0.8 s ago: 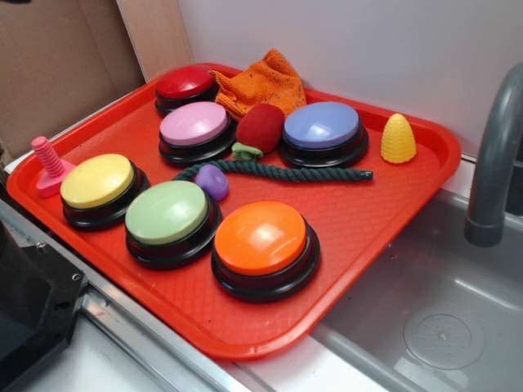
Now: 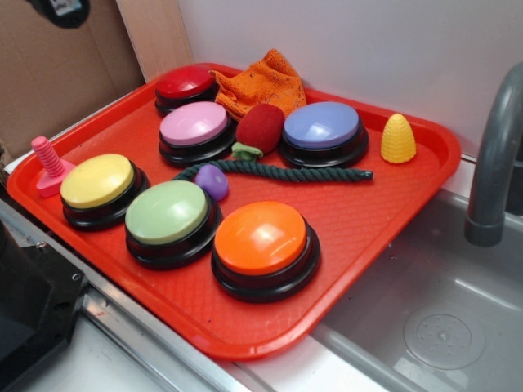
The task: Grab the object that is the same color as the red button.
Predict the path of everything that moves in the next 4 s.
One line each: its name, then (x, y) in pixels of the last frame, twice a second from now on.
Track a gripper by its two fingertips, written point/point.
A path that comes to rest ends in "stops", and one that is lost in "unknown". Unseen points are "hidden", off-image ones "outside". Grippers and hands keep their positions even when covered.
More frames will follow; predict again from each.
red plush strawberry: (258, 131) (258, 131) (258, 131) (258, 131) (258, 129) (254, 126) (240, 105) (226, 84) (217, 72)
robot's right gripper: (51, 7)/(78, 25) (166, 16)/(171, 47) (228, 54)/(224, 88) (249, 93)/(246, 126) (262, 115)/(262, 148) (267, 123)/(267, 154) (270, 125)/(271, 149) (251, 121)/(257, 143) (181, 46)/(203, 62)

